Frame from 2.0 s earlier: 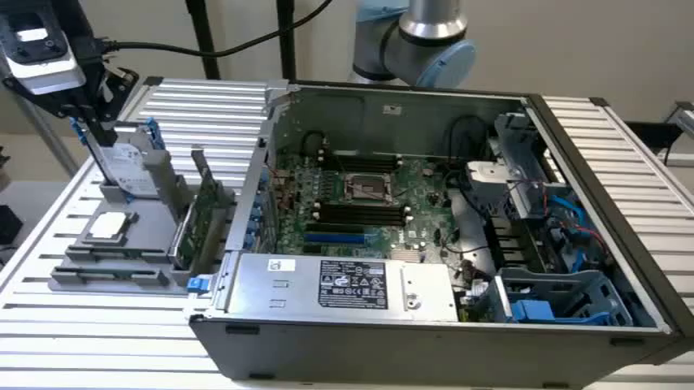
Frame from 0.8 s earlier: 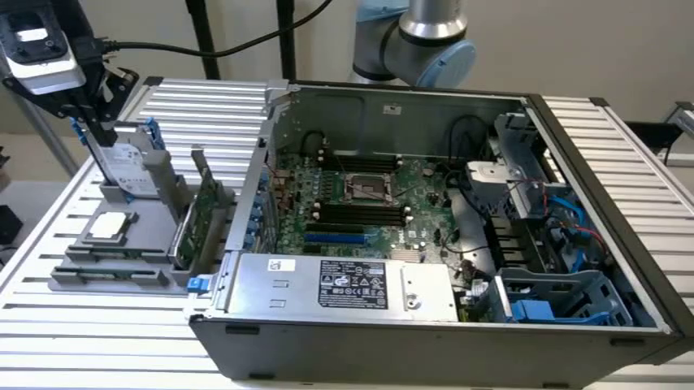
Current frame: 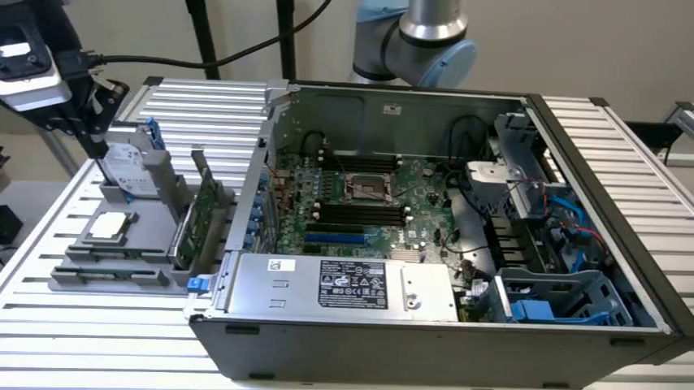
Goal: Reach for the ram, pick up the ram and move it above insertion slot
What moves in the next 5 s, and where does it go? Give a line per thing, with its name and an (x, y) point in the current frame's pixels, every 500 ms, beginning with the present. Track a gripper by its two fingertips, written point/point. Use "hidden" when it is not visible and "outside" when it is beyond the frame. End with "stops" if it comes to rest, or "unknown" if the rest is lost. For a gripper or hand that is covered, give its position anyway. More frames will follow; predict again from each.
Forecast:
gripper: (109, 153)/(108, 153) (99, 164)/(98, 164) (89, 174)/(88, 174) (79, 182)/(78, 182) stops

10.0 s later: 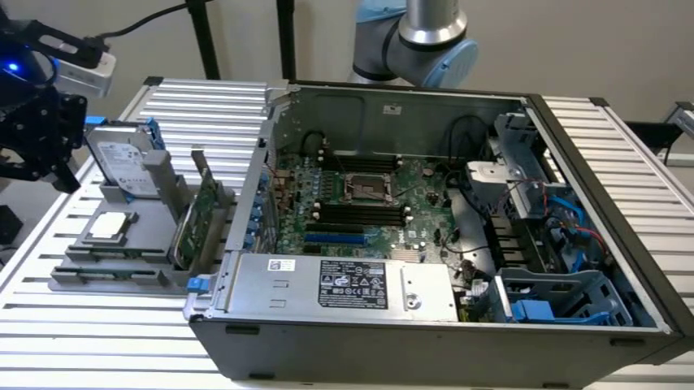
gripper: (77, 190)/(76, 191) (77, 191)/(77, 192) (78, 192)/(77, 193) (78, 193)/(77, 193) (81, 188)/(74, 198) (85, 186)/(72, 204) (89, 190)/(74, 211) (91, 196)/(77, 217) (93, 202)/(79, 224) (95, 210)/(81, 231) (97, 217)/(83, 239)

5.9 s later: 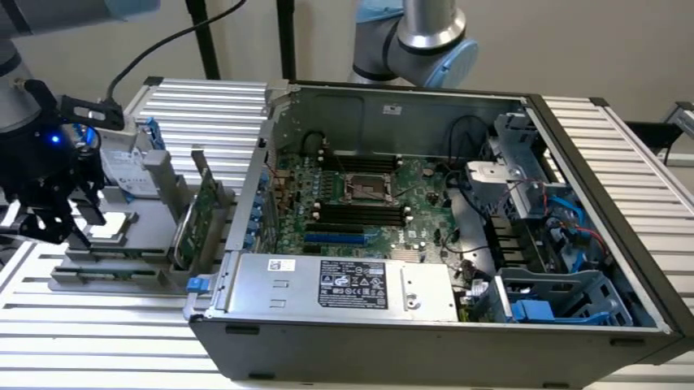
gripper: (100, 230)/(87, 252) (102, 236)/(89, 258) (104, 241)/(91, 264) (106, 246)/(94, 269) (109, 251)/(97, 273) (111, 256)/(99, 278) (112, 262)/(100, 284) (114, 268)/(102, 290) (116, 272)/(105, 294) stops

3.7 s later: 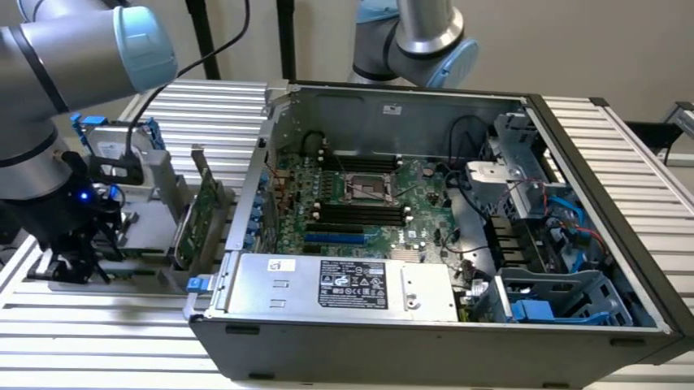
gripper: (115, 269)/(103, 292) (117, 273)/(106, 295) (117, 273)/(107, 295) (117, 272)/(108, 294) (116, 276)/(109, 292) (115, 279)/(111, 289) (114, 281)/(112, 286) (114, 283)/(112, 285) stops

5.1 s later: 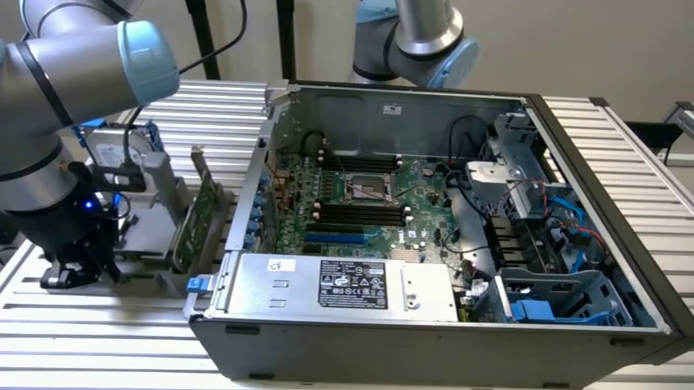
green RAM stick: (105, 278) (104, 280) (104, 281) (103, 282) (103, 281) (101, 278) (99, 274) (95, 267) (91, 258) (88, 249) (86, 238)
gripper: (111, 288)/(110, 290) (110, 290)/(109, 292) (110, 291)/(109, 293) (110, 291)/(109, 293) (110, 290)/(109, 292) (108, 288)/(107, 290) (106, 284)/(105, 286) (102, 276)/(101, 279) (96, 266)/(95, 268) (94, 255)/(93, 257) (96, 243)/(95, 245)

